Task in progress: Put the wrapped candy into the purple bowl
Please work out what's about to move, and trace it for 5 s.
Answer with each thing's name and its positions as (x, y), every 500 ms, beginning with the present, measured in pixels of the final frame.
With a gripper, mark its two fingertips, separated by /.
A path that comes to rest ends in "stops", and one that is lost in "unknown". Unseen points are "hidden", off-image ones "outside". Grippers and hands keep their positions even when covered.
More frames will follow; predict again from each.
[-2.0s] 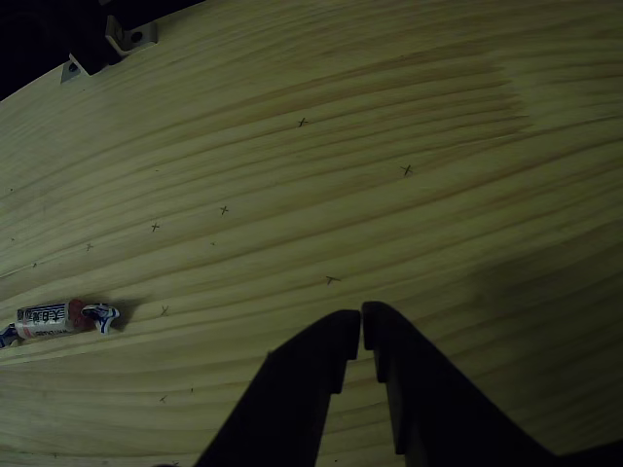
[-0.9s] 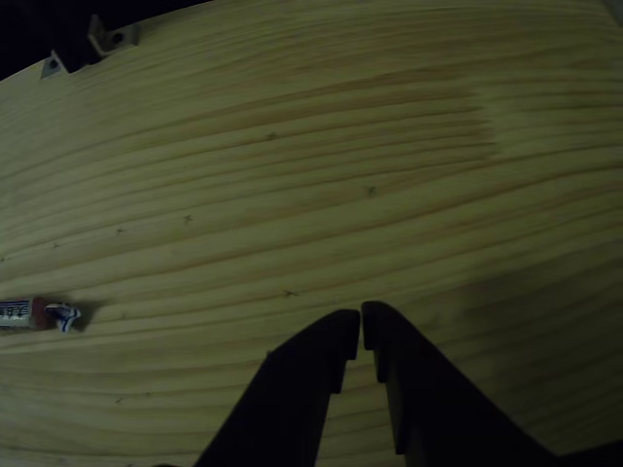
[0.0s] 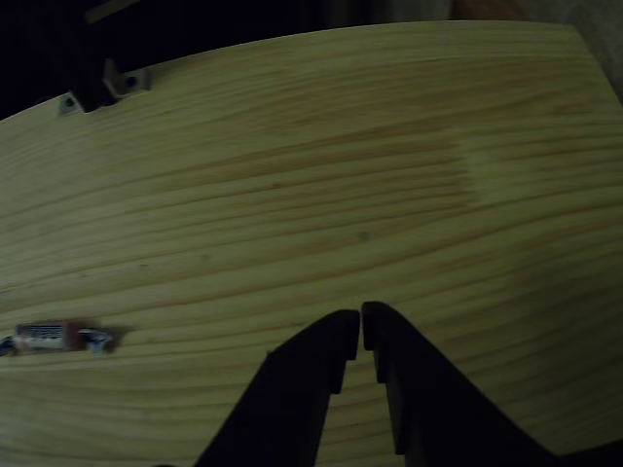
White Rabbit wrapped candy: (50, 337) (110, 274) (233, 127) (261, 174) (289, 221) (317, 268) (289, 274) (293, 281) (327, 295) stops
black robot gripper: (357, 312)/(365, 305) (357, 312)/(365, 305) (357, 312)/(365, 305) (316, 310)/(365, 305) (274, 308)/(366, 305) (233, 306)/(366, 305) (227, 306)/(366, 304) (240, 306)/(366, 304) (297, 306)/(365, 305) stops

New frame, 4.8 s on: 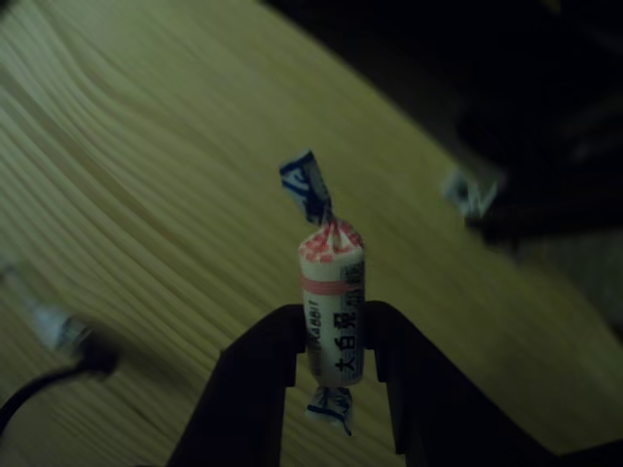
White Rabbit wrapped candy: (331, 296) (331, 296) (331, 296) (331, 295) (331, 295) (328, 289) (262, 219) hidden hidden hidden hidden
black robot gripper: (301, 306)/(366, 305) (301, 306)/(366, 305) (301, 307)/(366, 305) (301, 307)/(367, 305) (301, 306)/(367, 305) (297, 306)/(366, 305) (335, 310)/(365, 305) (356, 312)/(365, 305) stops

